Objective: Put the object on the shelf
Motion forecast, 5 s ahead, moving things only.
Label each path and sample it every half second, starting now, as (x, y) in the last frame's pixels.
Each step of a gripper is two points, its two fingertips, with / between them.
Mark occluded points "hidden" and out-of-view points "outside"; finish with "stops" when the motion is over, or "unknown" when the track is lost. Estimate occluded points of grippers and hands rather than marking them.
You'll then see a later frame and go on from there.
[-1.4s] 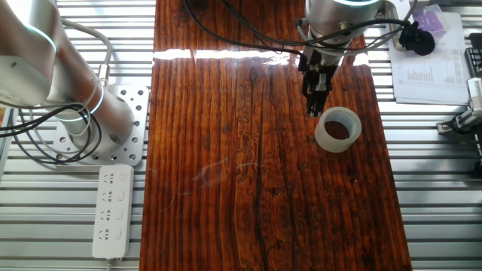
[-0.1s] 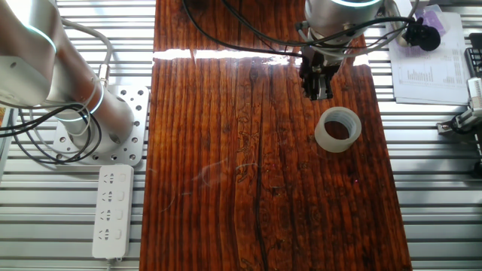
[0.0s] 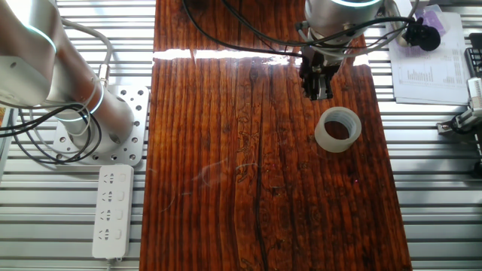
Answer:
gripper: (307, 95)/(307, 95) (307, 95)/(307, 95) (308, 95)/(308, 95) (316, 104)/(316, 104) (334, 113)/(334, 113) (343, 120)/(343, 120) (343, 120)/(343, 120) (344, 122)/(344, 122) (352, 128)/(356, 135) (353, 132)/(357, 139) (349, 133)/(357, 146)

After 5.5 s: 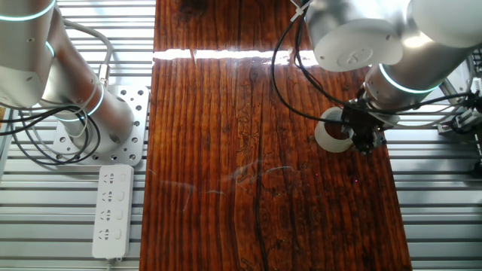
roll of clear tape: (338, 129) (338, 129) (340, 127) (343, 116) (346, 100) (347, 84) (348, 85) (347, 83) (349, 66) (339, 34) (337, 24)
gripper: (347, 135)/(354, 149) (347, 138)/(353, 148) (348, 140)/(351, 146) (353, 136)/(355, 139) (357, 113)/(359, 116) (357, 97)/(359, 101) (358, 97)/(359, 101) (357, 96)/(359, 100) (355, 73)/(357, 77) (346, 46)/(347, 50) (347, 47)/(348, 50)

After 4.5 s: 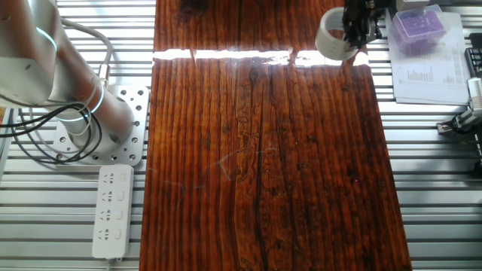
roll of clear tape: (339, 34) (337, 24) (335, 14) (331, 8) (325, 4) (320, 1) hidden hidden hidden hidden hidden
gripper: (346, 46)/(347, 50) (347, 47)/(348, 50) (343, 32)/(344, 35) (335, 0)/(336, 3) outside outside outside outside outside outside outside

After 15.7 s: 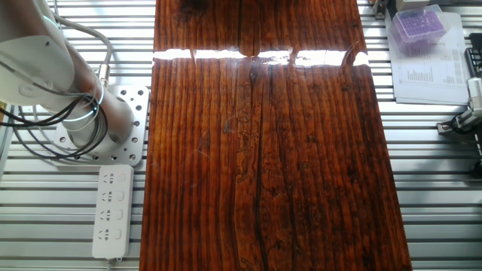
gripper: outside outside outside outside outside outside outside outside (309, 4)/(309, 4) (311, 17)/(311, 17) (310, 18)/(310, 18)

